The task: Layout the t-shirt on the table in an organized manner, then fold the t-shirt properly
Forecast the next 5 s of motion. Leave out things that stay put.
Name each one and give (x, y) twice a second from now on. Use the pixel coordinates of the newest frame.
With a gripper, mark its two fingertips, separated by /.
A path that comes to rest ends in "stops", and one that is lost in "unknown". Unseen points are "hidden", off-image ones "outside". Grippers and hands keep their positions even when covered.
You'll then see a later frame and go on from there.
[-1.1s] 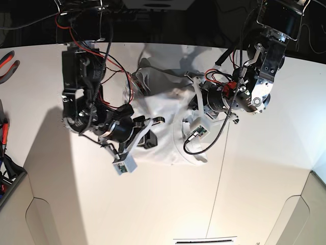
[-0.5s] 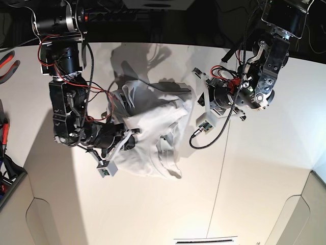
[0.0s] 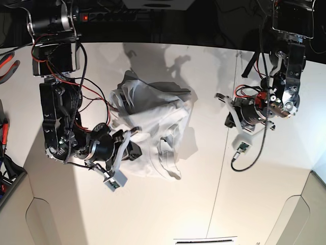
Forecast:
white t-shirt: (149, 128) (149, 128) (148, 133) (106, 143) (73, 147) (56, 135) (48, 128) stops
robot's left gripper: (227, 120)/(227, 120) (233, 124)/(232, 123) (233, 123)/(232, 123) (233, 124)/(232, 123) (229, 125)/(229, 125) (228, 129)/(227, 129) (245, 145)/(244, 145) (299, 84)/(299, 84) (287, 0)/(287, 0) outside (223, 14)/(223, 14)
robot's right gripper: (138, 156)/(138, 156) (147, 142)/(147, 142) (131, 125)/(131, 125) (86, 129)/(86, 129) (54, 123)/(54, 123) (44, 131)/(44, 131) (32, 160)/(32, 160) (40, 68)/(40, 68) outside (89, 3)/(89, 3) (97, 14)/(97, 14)

